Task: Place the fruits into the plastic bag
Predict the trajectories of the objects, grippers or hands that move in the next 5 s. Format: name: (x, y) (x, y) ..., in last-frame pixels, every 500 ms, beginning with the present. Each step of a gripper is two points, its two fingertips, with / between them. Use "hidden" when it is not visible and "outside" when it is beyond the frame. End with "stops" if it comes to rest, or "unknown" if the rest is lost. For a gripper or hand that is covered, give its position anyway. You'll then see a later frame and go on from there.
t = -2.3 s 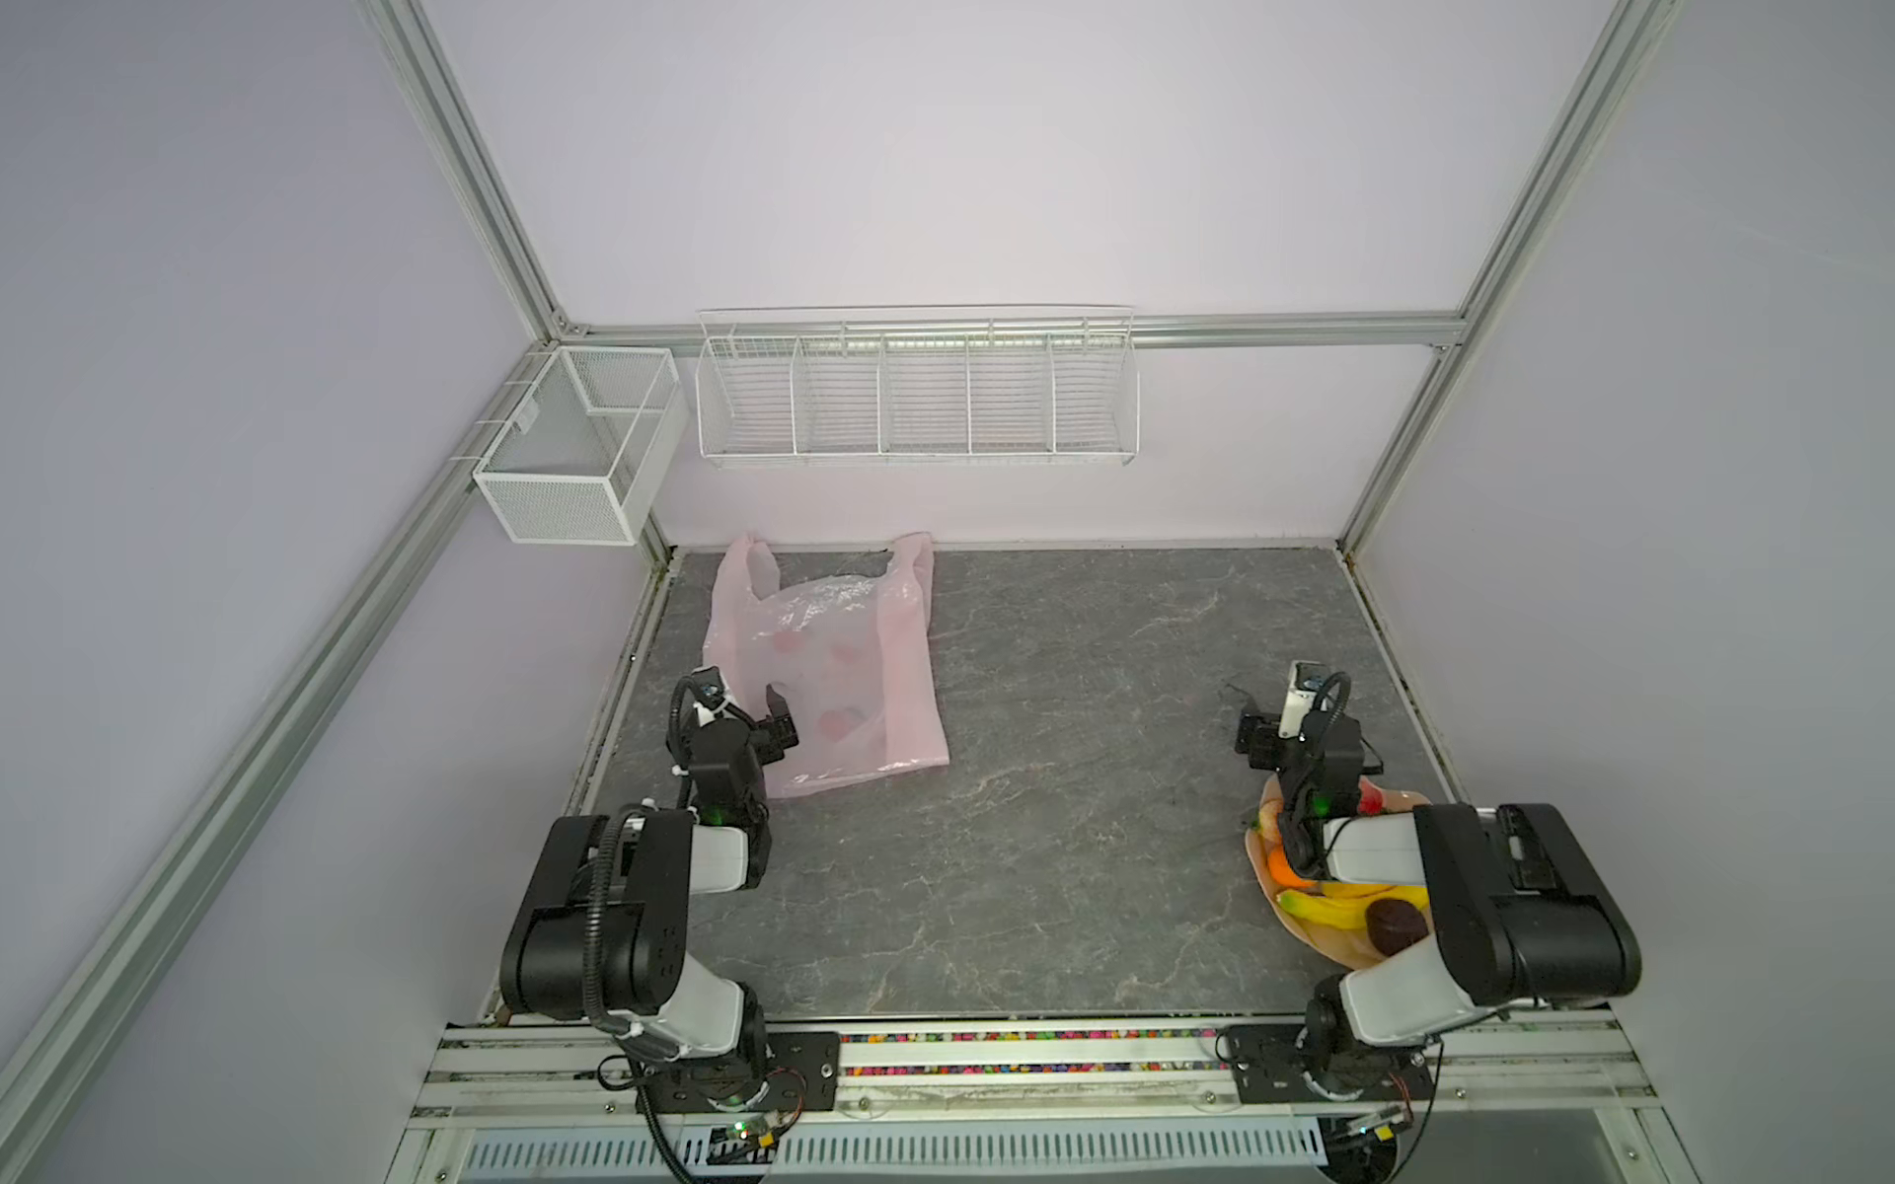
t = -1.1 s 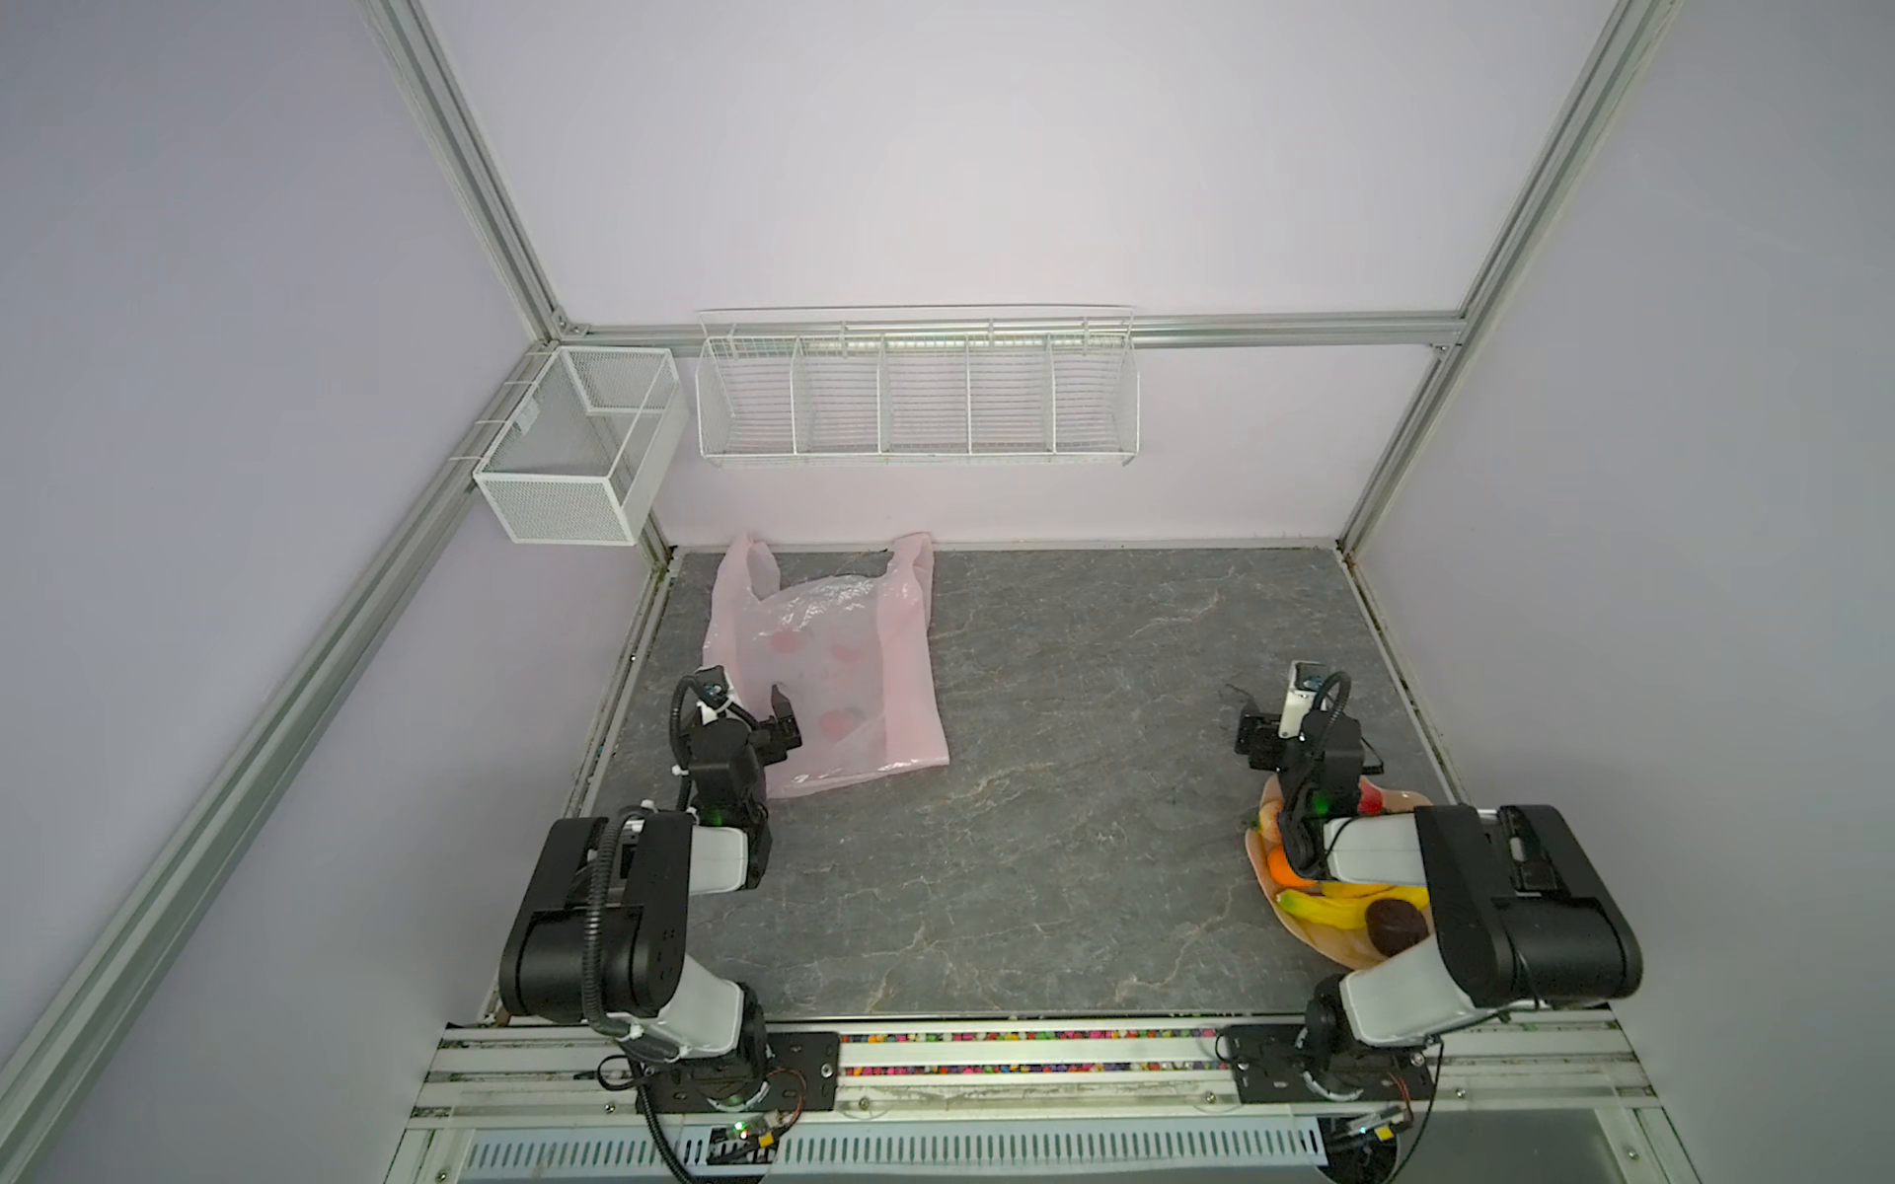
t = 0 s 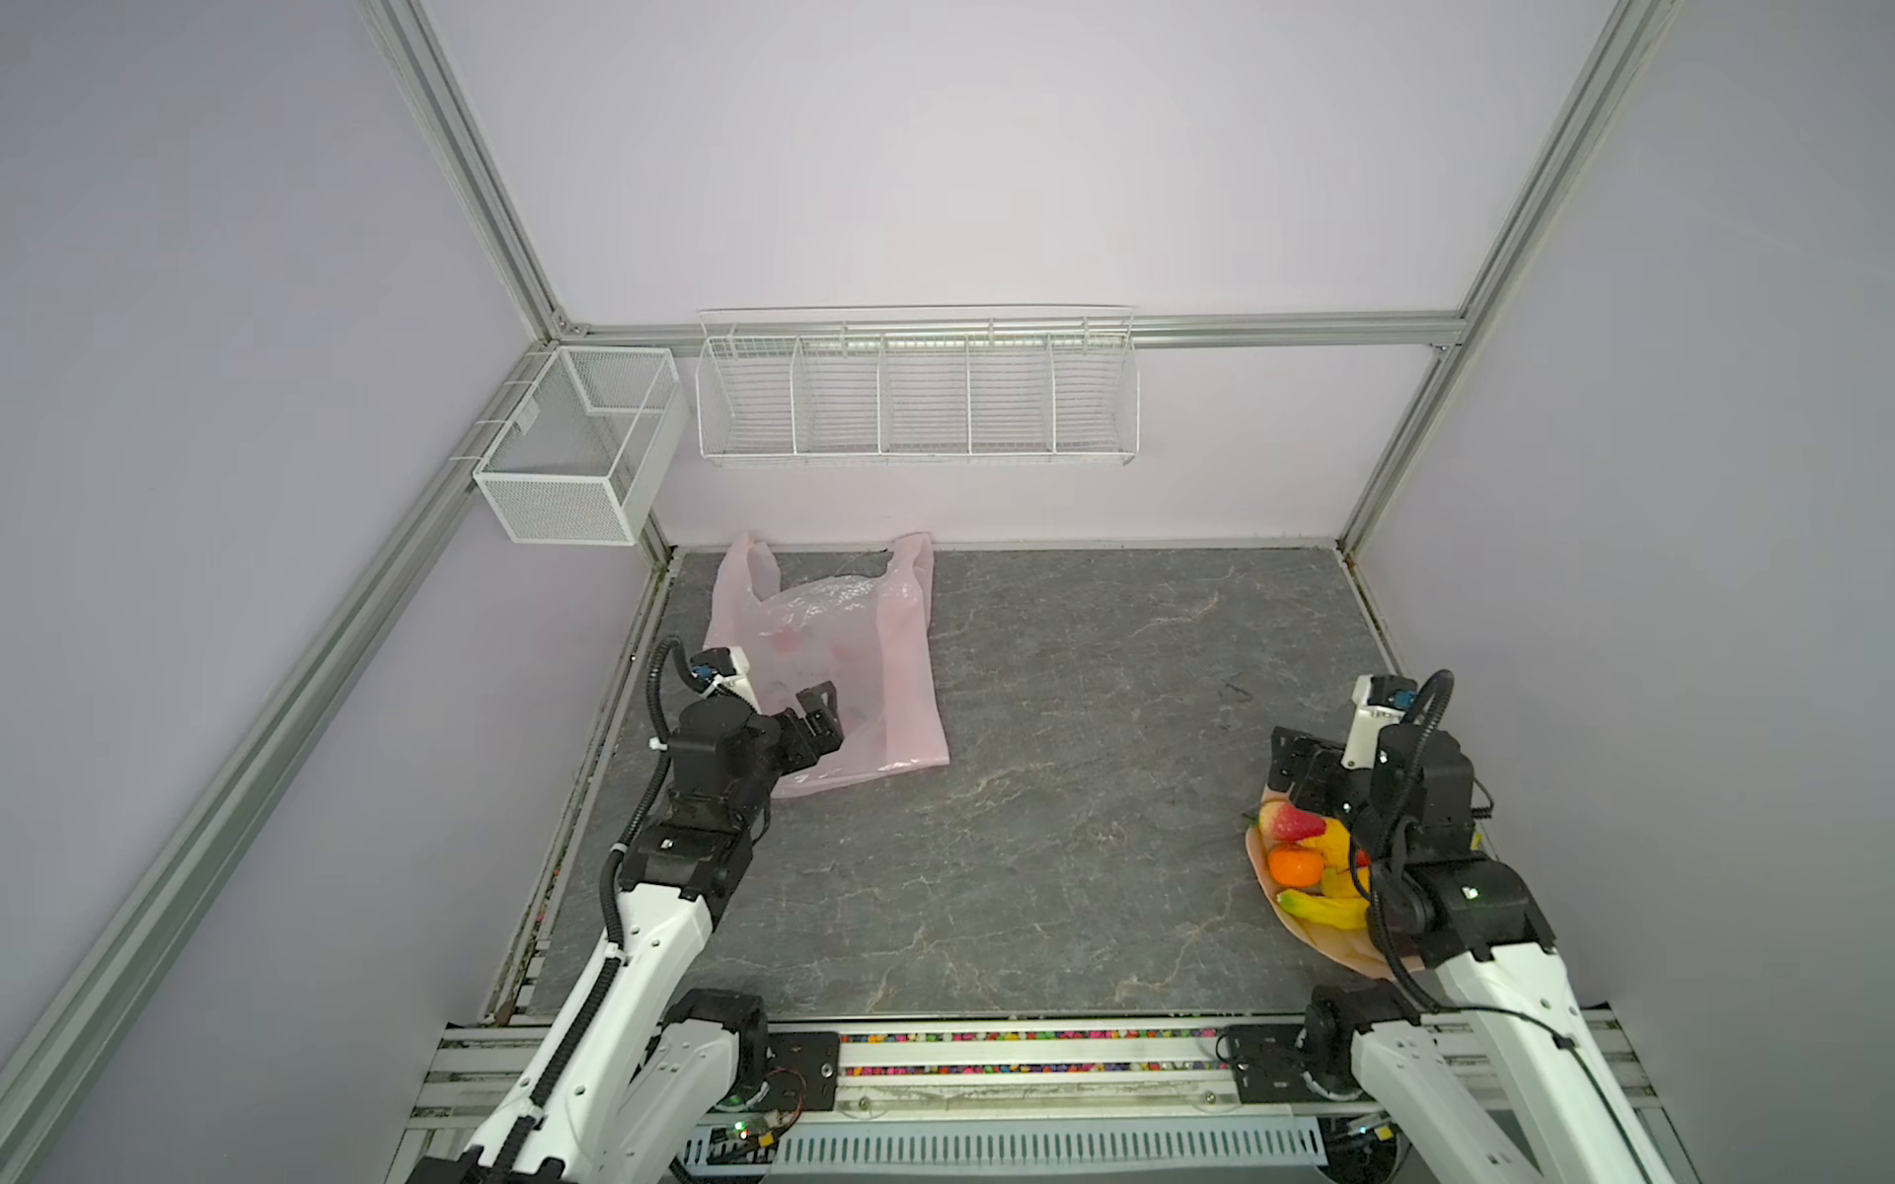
pink plastic bag: (826, 675) (826, 675) (826, 675) (833, 680) (884, 722) (936, 764) (945, 777) (951, 788) (935, 802) (911, 815) (909, 817)
left gripper: (805, 693)/(832, 687) (882, 688)/(901, 694) (931, 681)/(952, 684) (945, 703)/(960, 702) (970, 800)/(983, 797) (995, 897)/(1007, 891) (949, 902)/(966, 895) (914, 856)/(935, 846) (921, 753)/(945, 738) (949, 721)/(979, 699) (952, 744)/(977, 726)
right gripper: (1276, 734)/(1303, 743) (1261, 771)/(1286, 765) (1247, 780)/(1272, 764) (1222, 759)/(1253, 735) (1175, 701)/(1208, 675) (1128, 642)/(1164, 616) (1058, 679)/(1086, 649) (1018, 720)/(1039, 689) (999, 757)/(1016, 731) (964, 772)/(979, 752) (960, 776)/(975, 759)

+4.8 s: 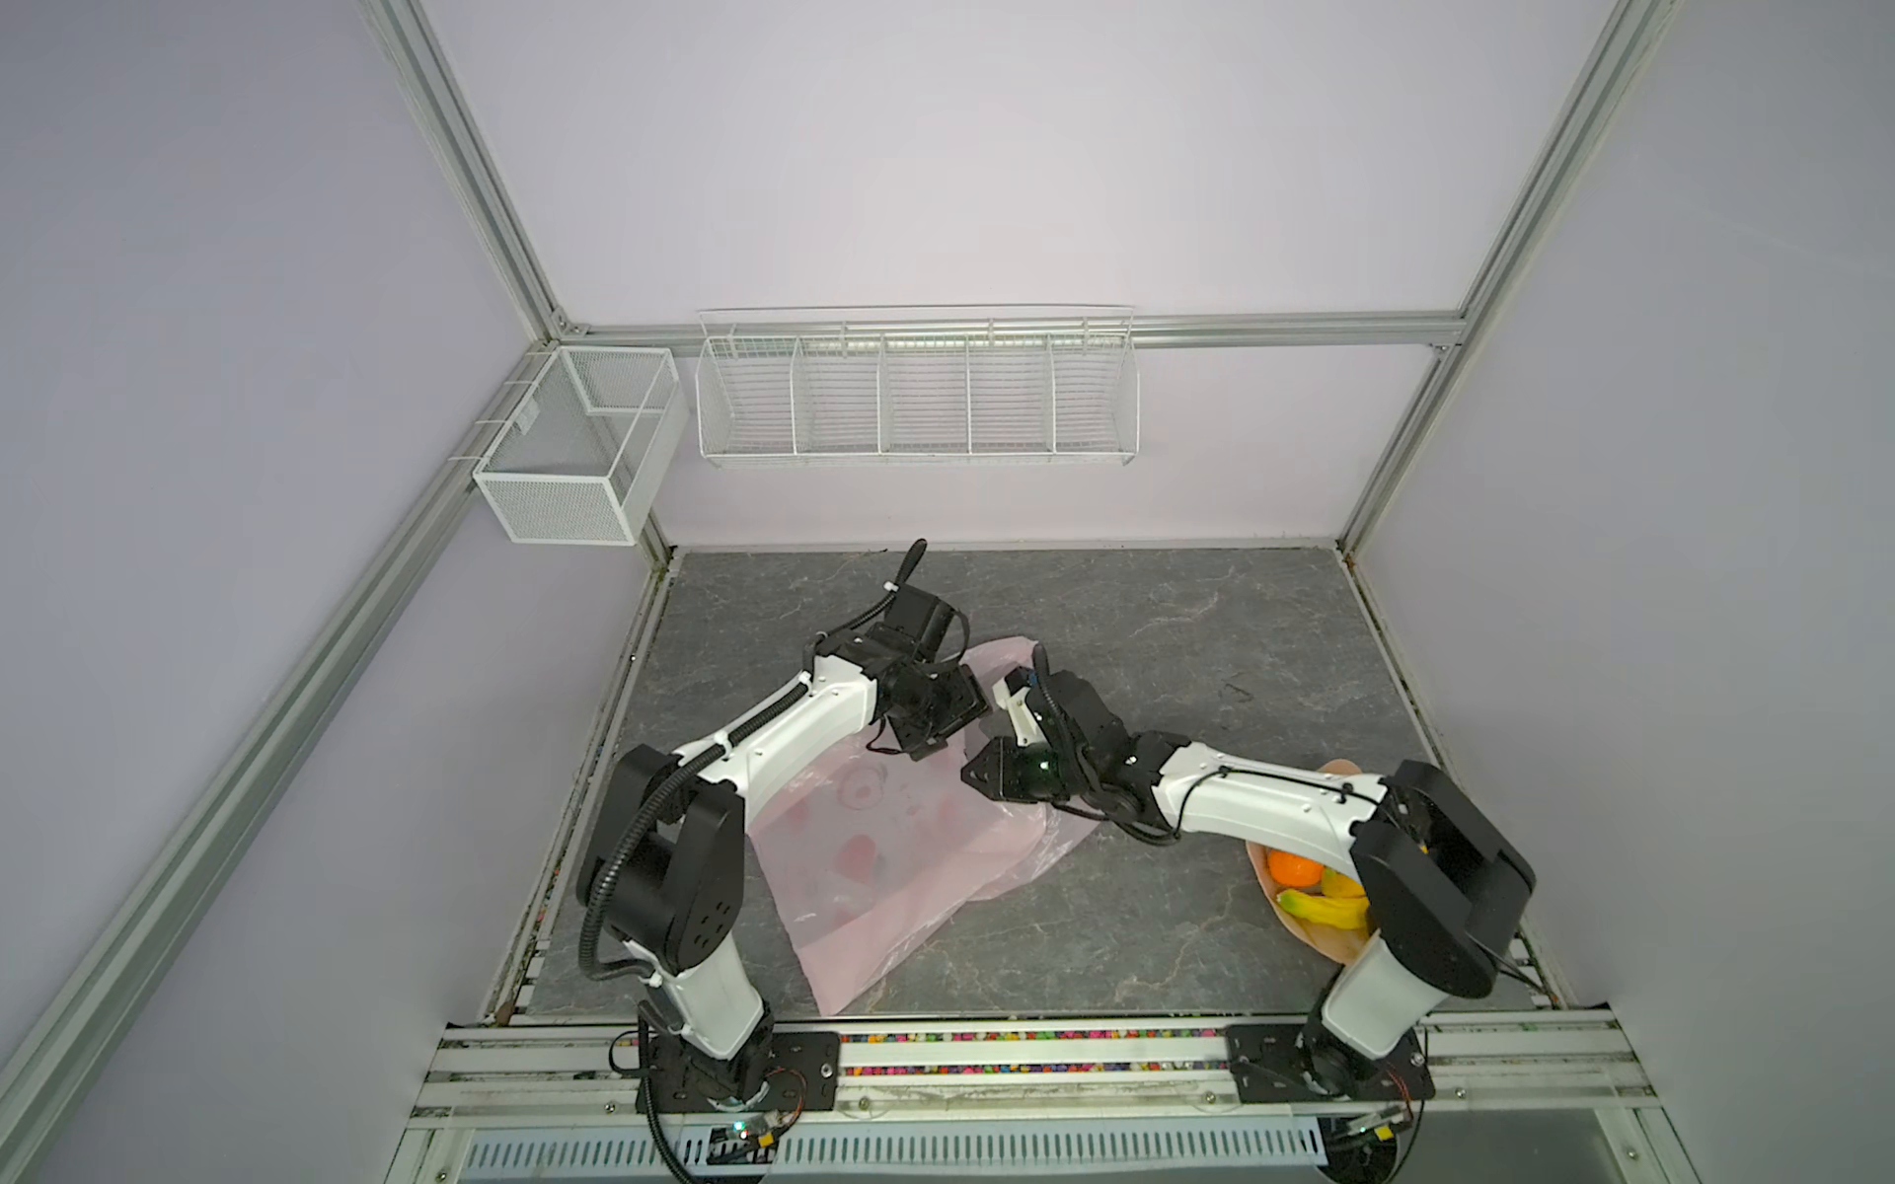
pink plastic bag: (909, 817) (909, 817) (912, 817) (917, 800) (937, 799) stops
left gripper: (951, 737)/(983, 713) (953, 755)/(968, 746) (956, 737)/(965, 731) (959, 717)/(968, 711) (978, 720)/(987, 715) stops
right gripper: (962, 776)/(977, 758) (956, 776)/(971, 761) (962, 764)/(983, 734) (1128, 744)/(1148, 714) (1220, 783)/(1241, 746) (1240, 793)/(1267, 773) (1246, 793)/(1282, 797) (1252, 793)/(1297, 820) (1255, 811)/(1306, 841) (1264, 814)/(1306, 835) (1273, 802)/(1309, 823)

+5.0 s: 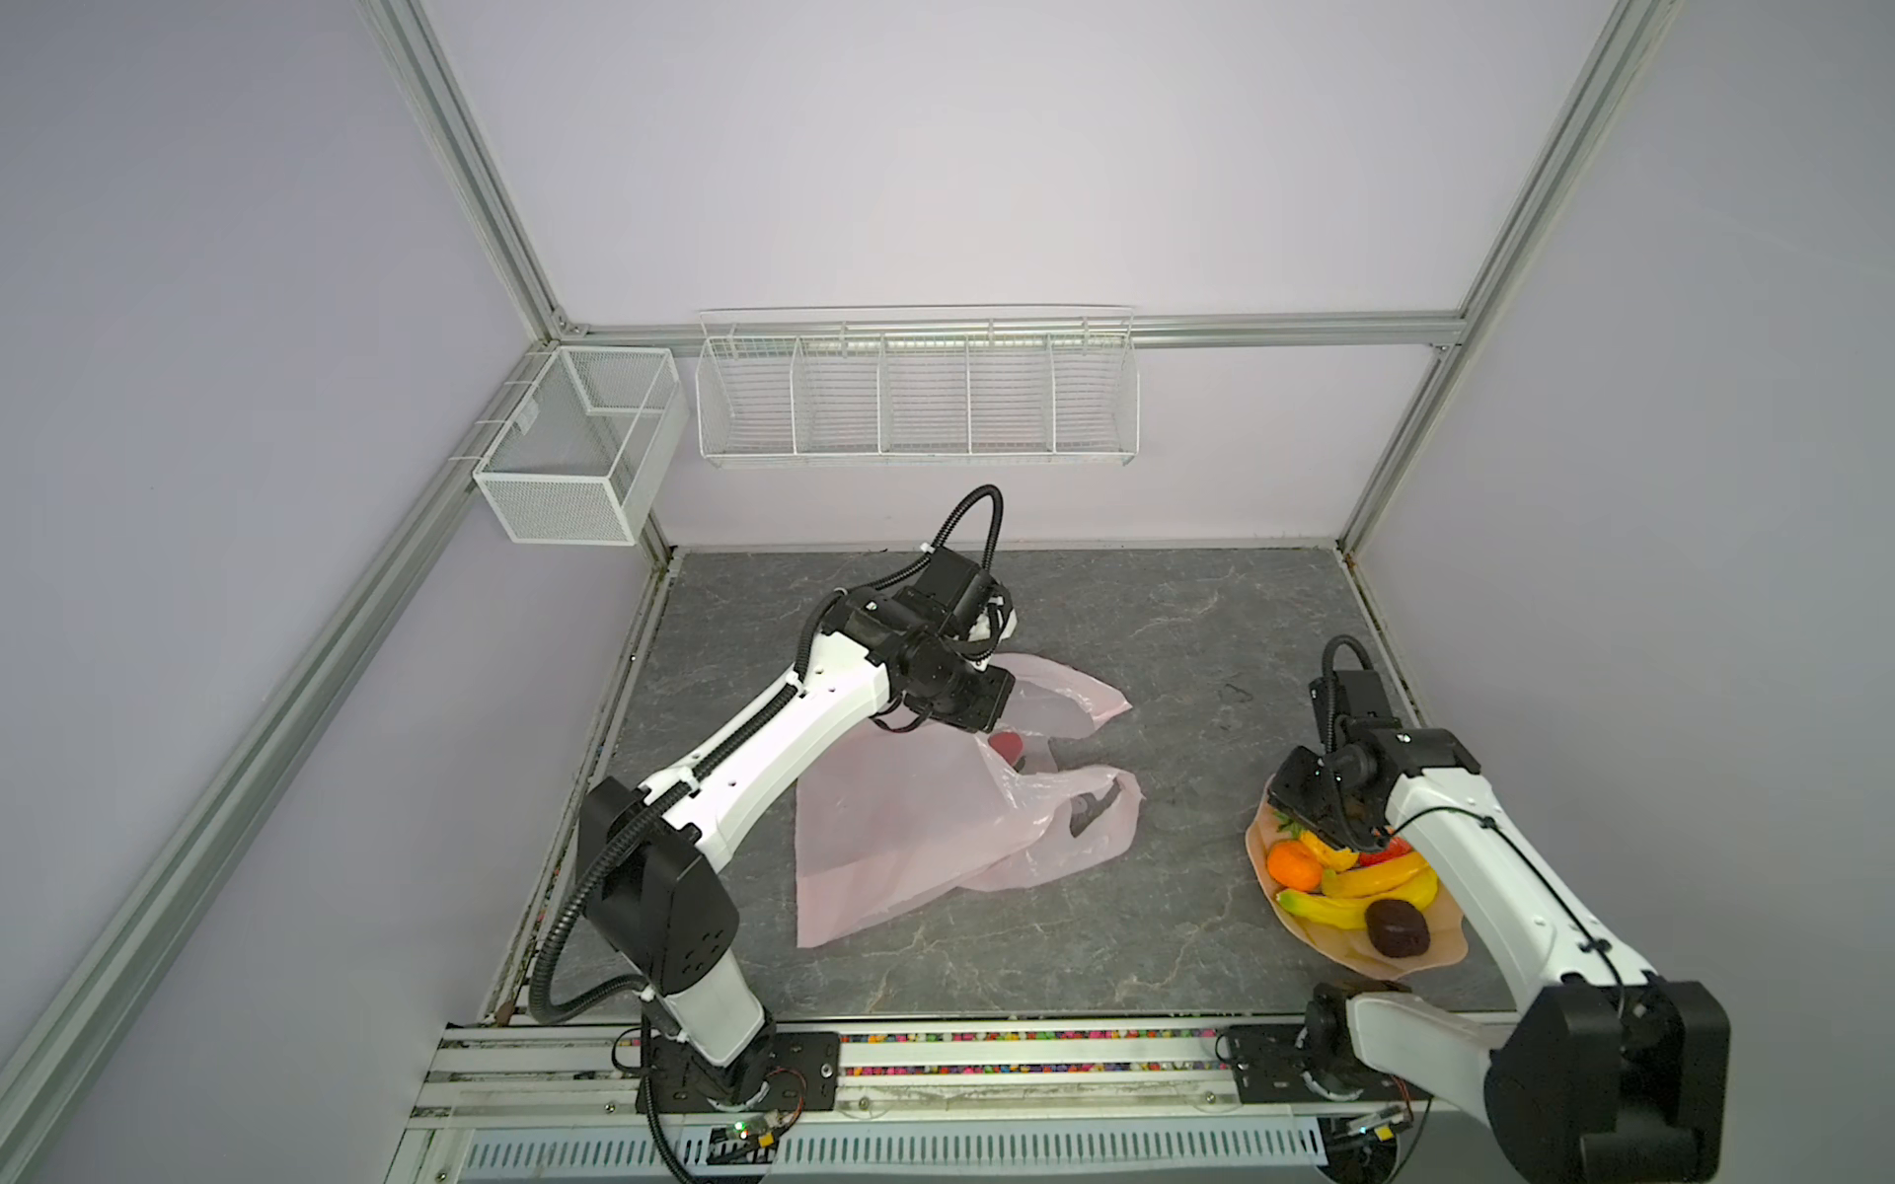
red strawberry: (1294, 808) (1258, 746) (1174, 721) (1108, 735) (1039, 757) hidden (882, 790) stops
right gripper: (1273, 802)/(1309, 823) (1241, 743)/(1264, 758) (1162, 721)/(1183, 740) (1094, 742)/(1117, 732) (1026, 763)/(1048, 745) (982, 767)/(995, 747) (969, 771)/(979, 736) (990, 758)/(998, 722) (1079, 769)/(1093, 731) (1184, 786)/(1205, 746) (1243, 823)/(1273, 802)

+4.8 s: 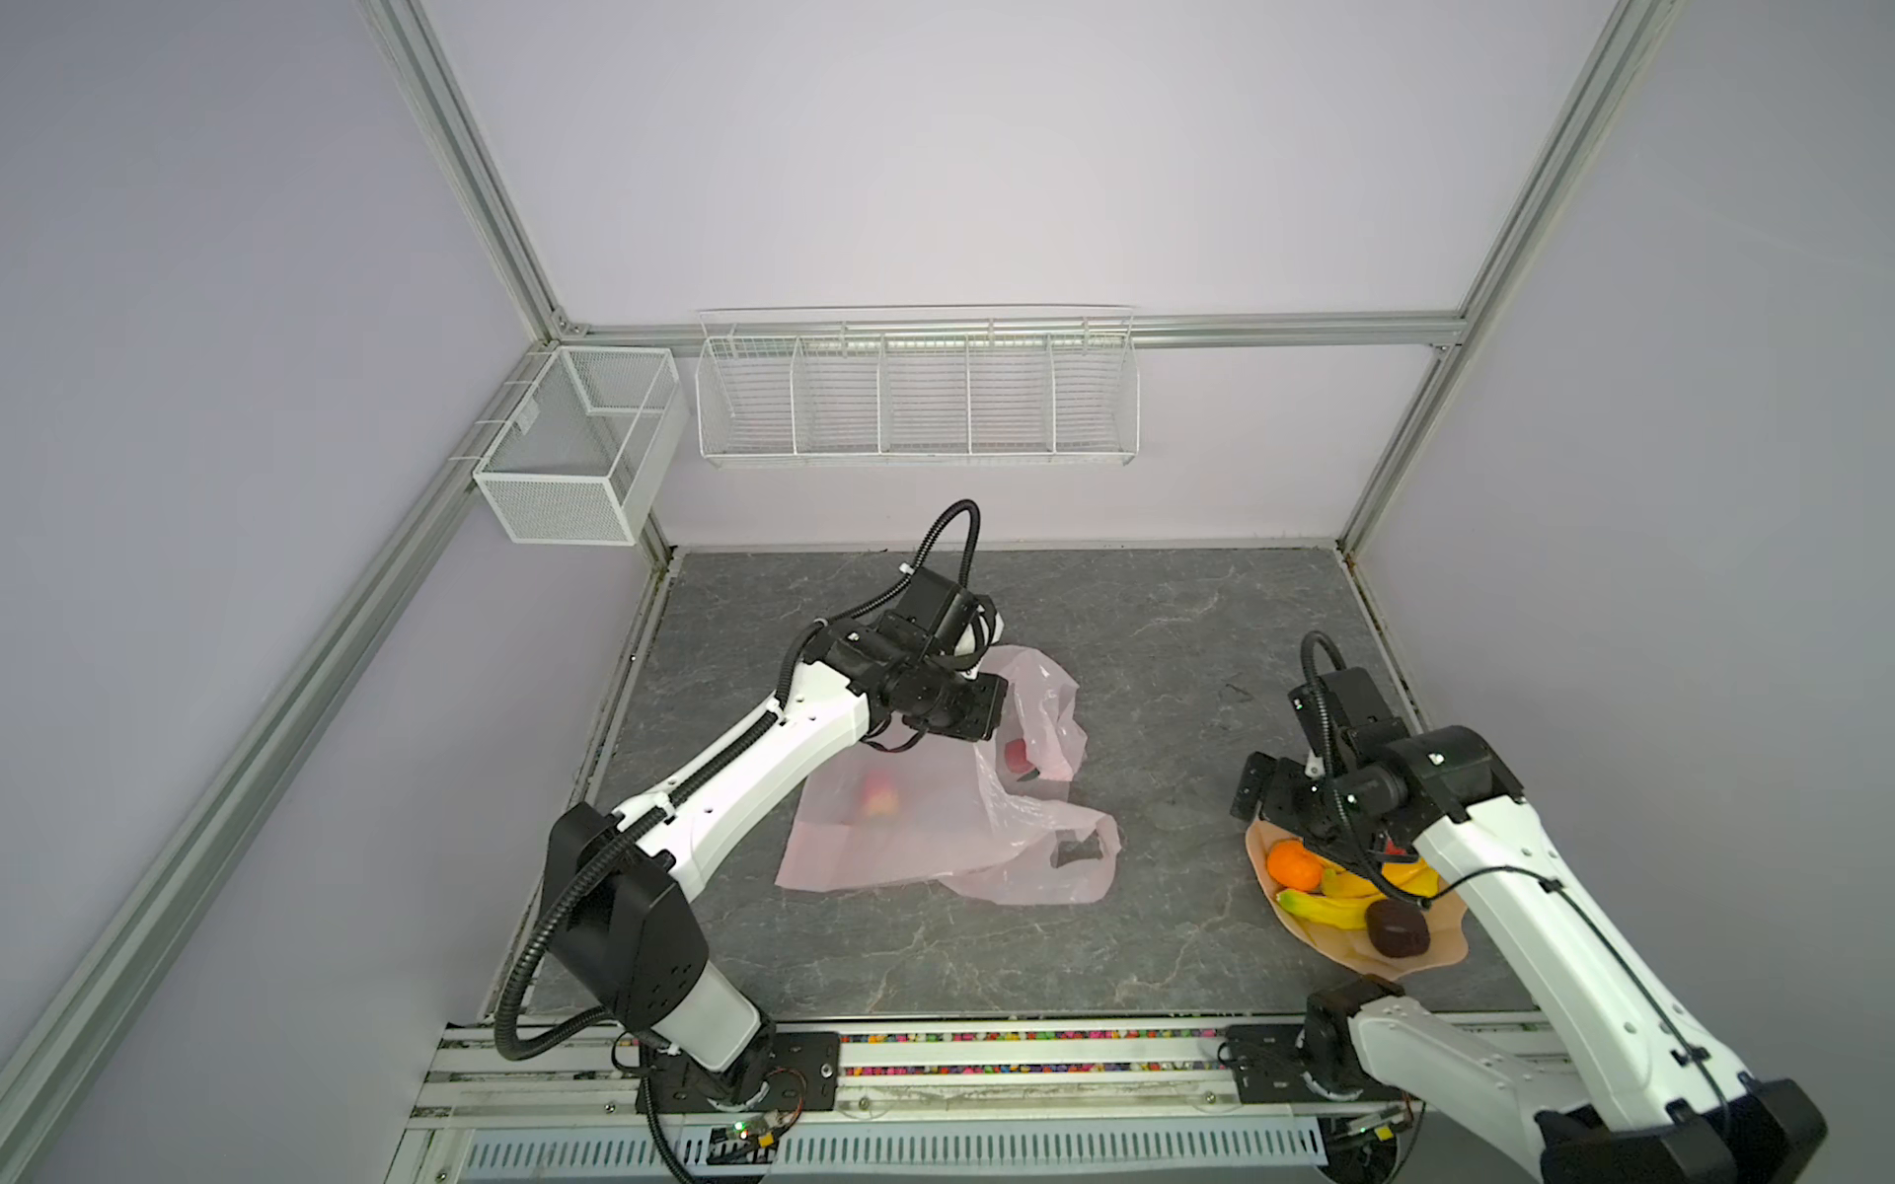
orange: (1294, 864) (1294, 864) (1294, 864) (1291, 861) (1291, 857) (1284, 829) (1236, 783) (1159, 769) (1077, 777) (988, 790) (927, 804)
right gripper: (1235, 811)/(1255, 767) (1255, 841)/(1300, 855) (1258, 849)/(1314, 880) (1261, 844)/(1312, 879) (1265, 839)/(1312, 875) (1264, 815)/(1303, 845) (1220, 769)/(1251, 801) (1143, 755)/(1169, 787) (1060, 766)/(1084, 791) (993, 776)/(1012, 776) (971, 781)/(983, 747)

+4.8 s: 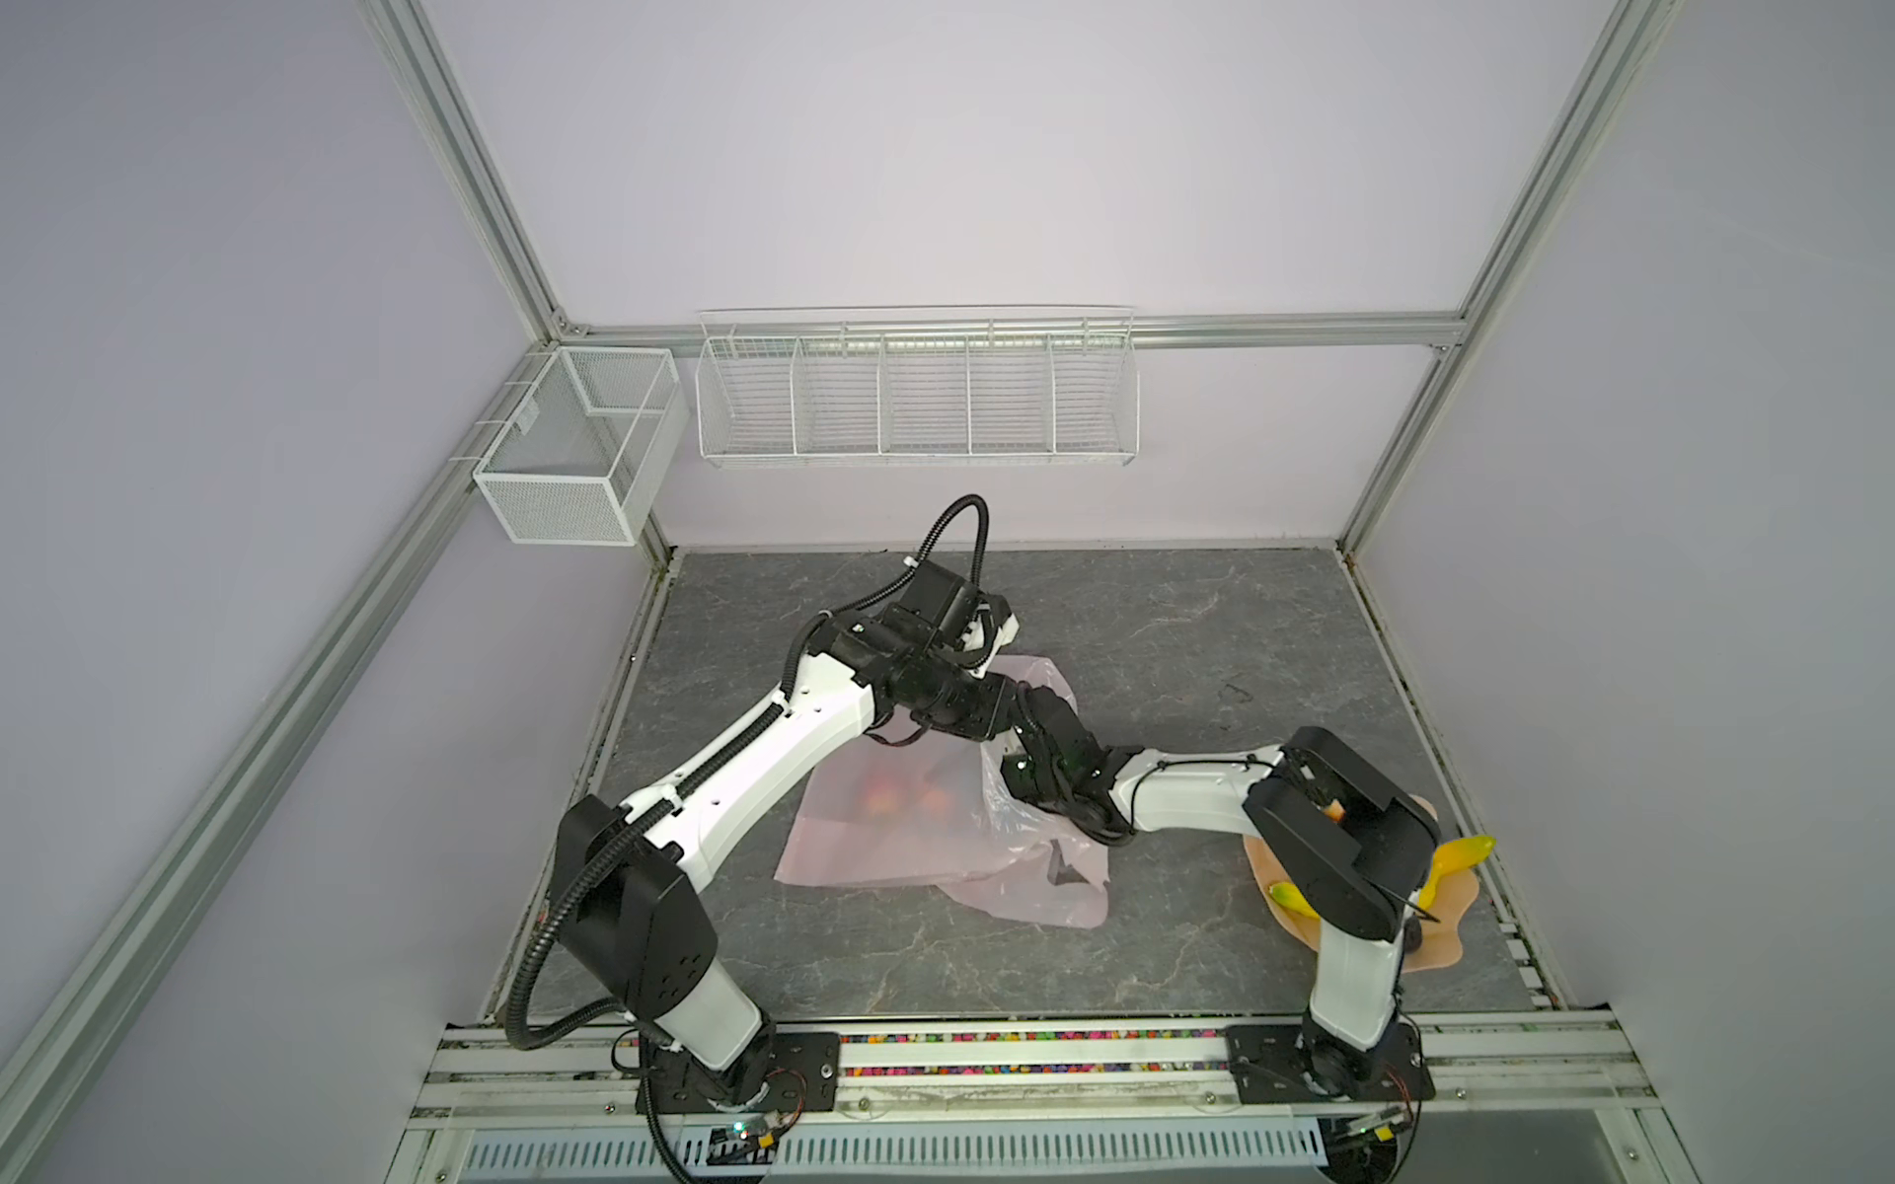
yellow lemon: hidden hidden (1318, 850) hidden (1318, 850) (1318, 850) (1318, 850) (1318, 850) (1316, 847) (1316, 832) (1297, 789)
right gripper: (968, 781)/(980, 749) (976, 780)/(987, 743) (998, 782)/(1016, 746) (1069, 791)/(1097, 756) (1169, 803)/(1198, 763) (1250, 820)/(1276, 776) (1275, 810)/(1317, 831) (1283, 818)/(1332, 850) (1287, 826)/(1334, 860) (1293, 815)/(1332, 847) (1279, 778)/(1310, 804)

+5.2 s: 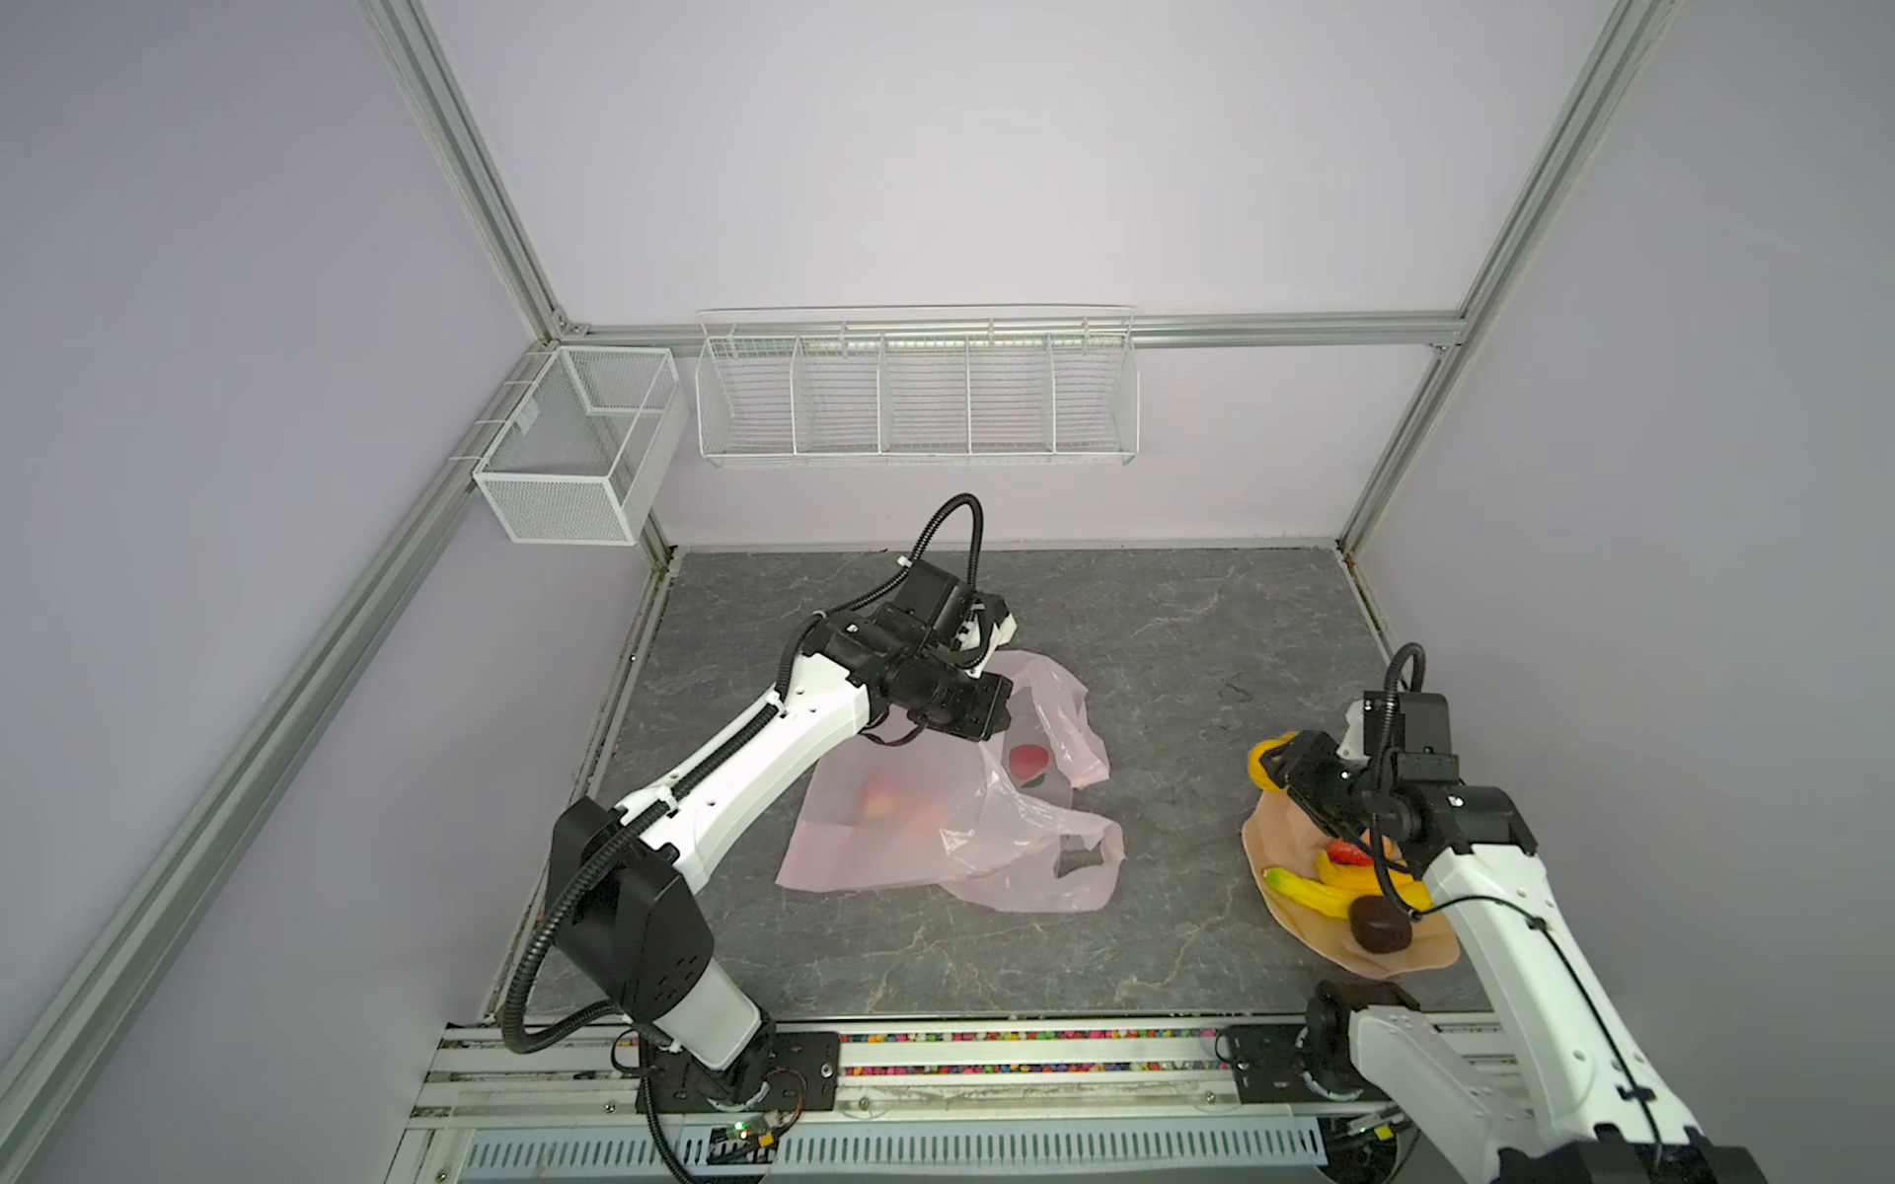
pink plastic bag: (962, 796) (962, 796) (962, 799) (959, 799) (956, 799) (956, 799) (959, 796) (968, 790) (1003, 797) stops
red strawberry: (879, 802) (879, 802) (879, 802) (879, 801) (879, 799) (882, 796) (882, 796) (891, 796) (959, 817) (977, 823) (975, 827)
orange: (921, 814) (921, 814) (921, 814) (916, 810) (912, 805) (915, 805) (918, 805) (927, 805) (988, 833) (1004, 841) (1002, 845)
yellow lemon: (1276, 764) (1173, 740) (1057, 765) (990, 777) (945, 784) (933, 784) (933, 784) (947, 784) (997, 791) stops
right gripper: (1261, 758)/(1288, 778) (1164, 737)/(1190, 755) (1043, 769)/(1069, 760) (996, 776)/(1016, 750) (974, 776)/(986, 738) (992, 778)/(1010, 743) (1036, 790)/(1060, 761) (1140, 811)/(1157, 775) (1198, 837)/(1221, 790) (1235, 805)/(1258, 758) (1290, 778)/(1326, 787)

